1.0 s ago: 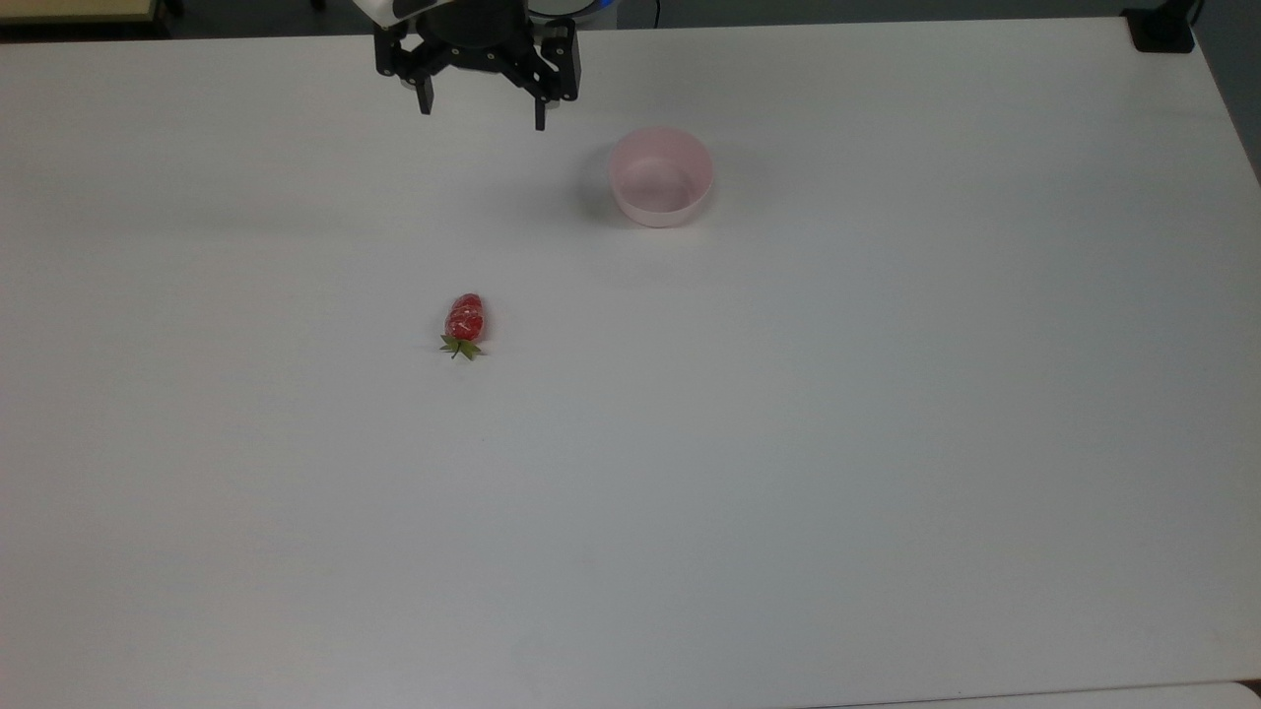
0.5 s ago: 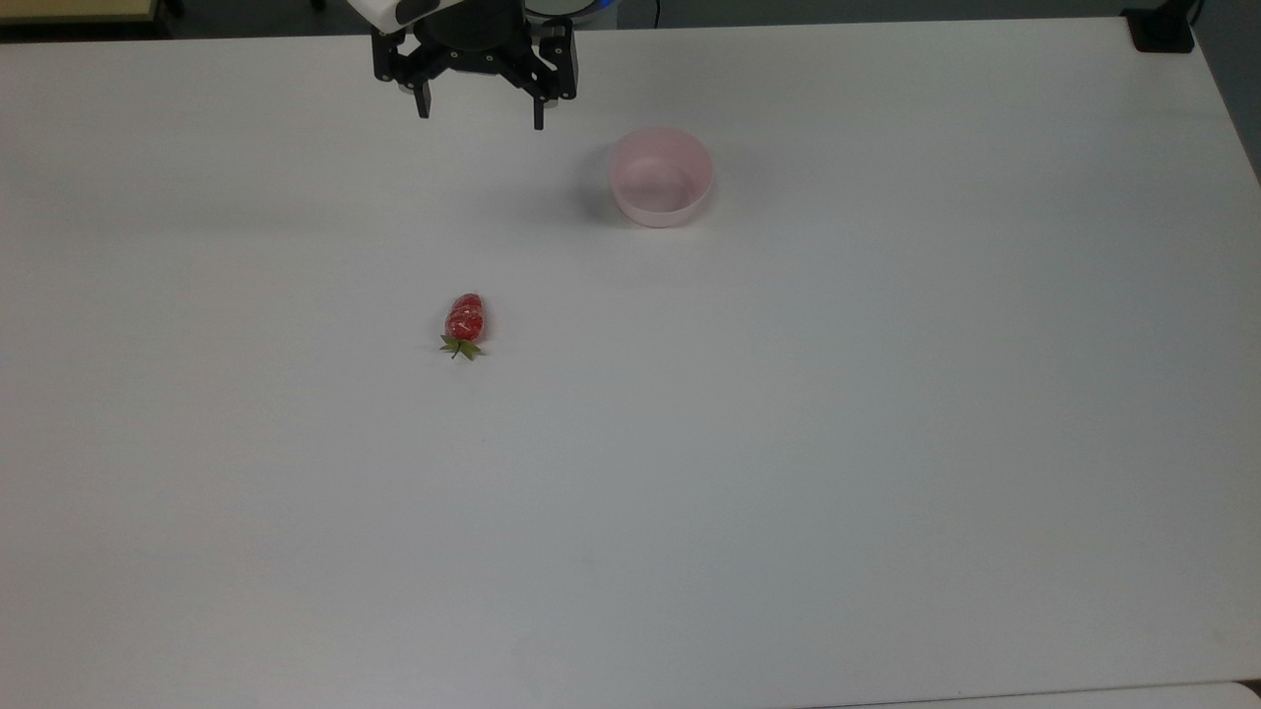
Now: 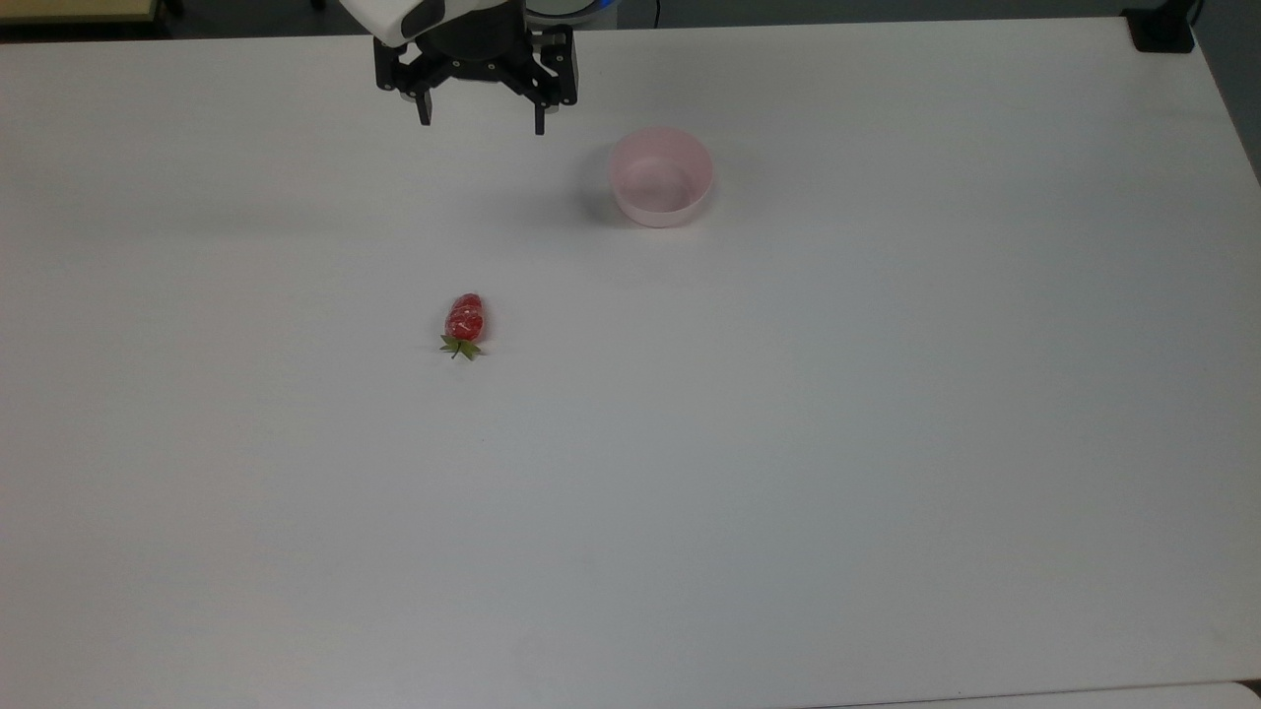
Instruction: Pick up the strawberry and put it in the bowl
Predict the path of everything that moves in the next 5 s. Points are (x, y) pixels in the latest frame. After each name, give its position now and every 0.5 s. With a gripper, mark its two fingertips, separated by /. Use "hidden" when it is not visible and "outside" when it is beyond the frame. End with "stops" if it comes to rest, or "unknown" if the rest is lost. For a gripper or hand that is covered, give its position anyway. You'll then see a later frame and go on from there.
red strawberry: (463, 325) (463, 325) (463, 325) (467, 323) (489, 310) (510, 311) (507, 311) (508, 299) hidden hidden (638, 158)
gripper: (433, 116)/(535, 125) (455, 182)/(554, 188) (481, 285)/(573, 290) (452, 319)/(533, 331) (442, 338)/(503, 348) (469, 323)/(546, 333) (476, 308)/(535, 316) (489, 310)/(513, 313) (590, 211)/(615, 210) (671, 188)/(696, 183) (642, 176)/(719, 162)

